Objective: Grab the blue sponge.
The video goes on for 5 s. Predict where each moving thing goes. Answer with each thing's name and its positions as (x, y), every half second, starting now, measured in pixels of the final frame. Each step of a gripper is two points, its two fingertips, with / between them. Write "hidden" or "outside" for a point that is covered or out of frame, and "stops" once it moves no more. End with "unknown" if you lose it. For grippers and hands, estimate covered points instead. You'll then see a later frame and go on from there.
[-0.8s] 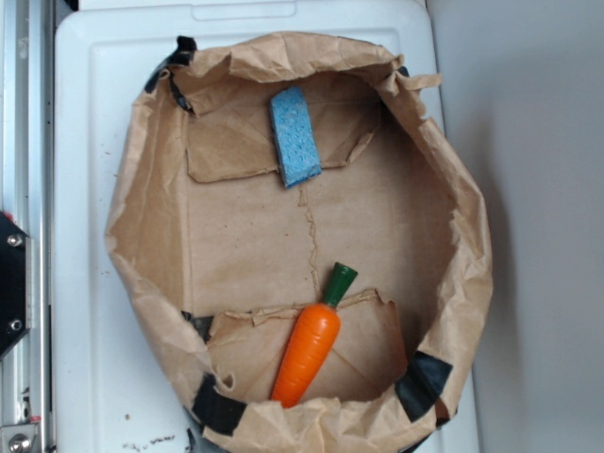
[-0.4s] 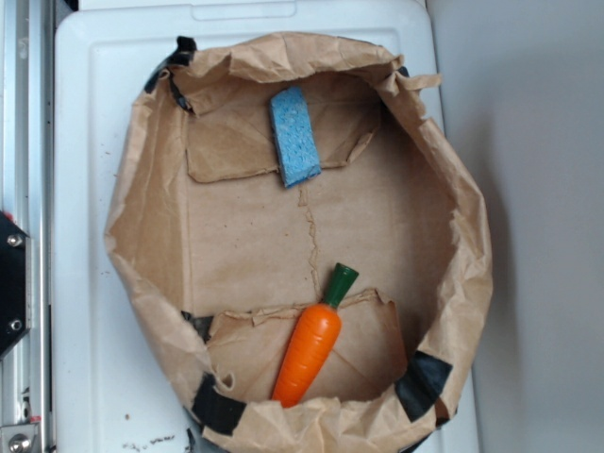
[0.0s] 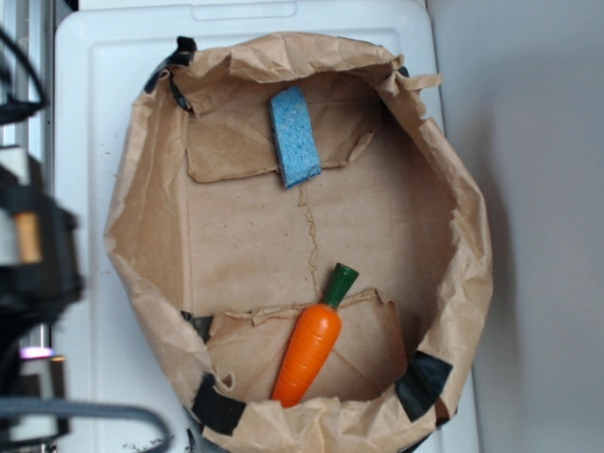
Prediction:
robot's right gripper: (8, 245)/(10, 403) (180, 227)/(215, 336) (315, 182)/(382, 256) (315, 180)/(382, 252) (290, 137)/(355, 195) (346, 140)/(414, 186) (359, 157)/(403, 186) (305, 129)/(353, 165) (227, 97)/(306, 154) (220, 88)/(306, 127) (231, 121)/(319, 152)

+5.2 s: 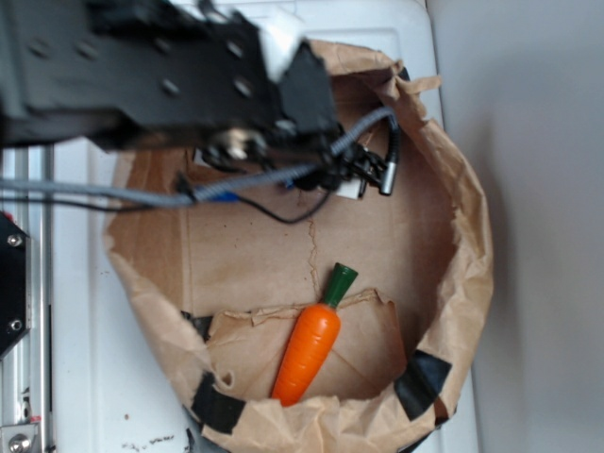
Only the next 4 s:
blue sponge: (294, 137) hidden (294, 137) (295, 137) (295, 135) (294, 139) (276, 138) (252, 134) (267, 128)
robot's right gripper: (241, 158)/(331, 181) (243, 177)/(339, 193) (255, 144)/(342, 156) (253, 121)/(337, 130) (266, 110)/(350, 116) (274, 116)/(354, 126) (256, 120)/(309, 128) (238, 111)/(282, 117) (257, 120)/(305, 139)

